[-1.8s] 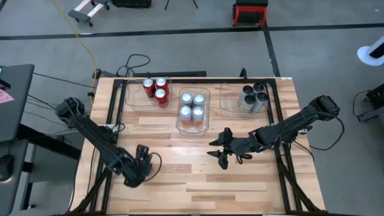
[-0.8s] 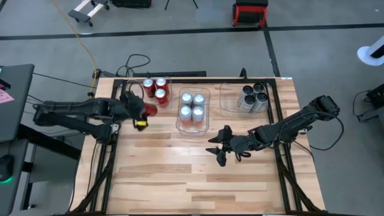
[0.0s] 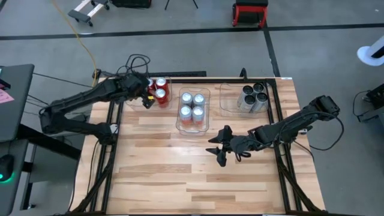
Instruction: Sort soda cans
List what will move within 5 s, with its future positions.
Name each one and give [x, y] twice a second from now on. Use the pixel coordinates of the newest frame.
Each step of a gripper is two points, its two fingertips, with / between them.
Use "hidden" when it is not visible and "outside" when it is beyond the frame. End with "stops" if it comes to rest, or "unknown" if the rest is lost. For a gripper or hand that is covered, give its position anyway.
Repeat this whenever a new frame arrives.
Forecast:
robot's left gripper: [142, 85]/[151, 93] [144, 81]/[153, 89] [144, 86]/[152, 94] [147, 91]/[155, 99] [146, 88]/[154, 98] [147, 91]/[153, 104] [161, 105]/[163, 121] [170, 106]/[174, 120] [187, 107]/[192, 120] [188, 113]/[192, 126] [179, 134]/[179, 140]
robot's right gripper: [206, 150]/[209, 141] [206, 149]/[209, 141] [206, 149]/[209, 141] [206, 150]/[209, 142] [206, 150]/[209, 142] [202, 135]/[204, 126] [205, 135]/[209, 126] [219, 128]/[220, 126] [231, 123]/[231, 123] [232, 124]/[232, 124] [225, 136]/[225, 136]

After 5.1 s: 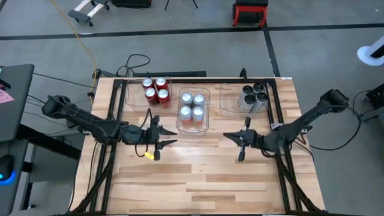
robot's left gripper: [178, 134]/[178, 139] [173, 118]/[174, 121] [168, 117]/[168, 121] [158, 112]/[158, 115] [156, 117]/[156, 118] [154, 126]/[154, 126] [155, 127]/[155, 127] [153, 126]/[153, 126] stops
robot's right gripper: [224, 135]/[224, 135] [229, 124]/[229, 124] [241, 123]/[241, 123] [247, 124]/[247, 124] [242, 124]/[242, 124] [247, 124]/[247, 124] [241, 126]/[241, 126] [238, 127]/[238, 127] [237, 121]/[237, 121] stops

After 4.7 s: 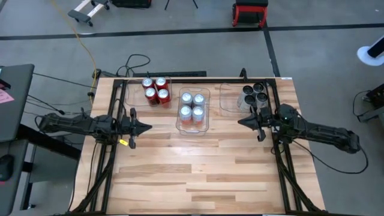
robot's right gripper: [238, 122]/[238, 122] [238, 121]/[238, 121] [238, 126]/[238, 126] [239, 123]/[239, 123] [242, 125]/[242, 125] [244, 127]/[244, 126] [241, 124]/[241, 123] stops

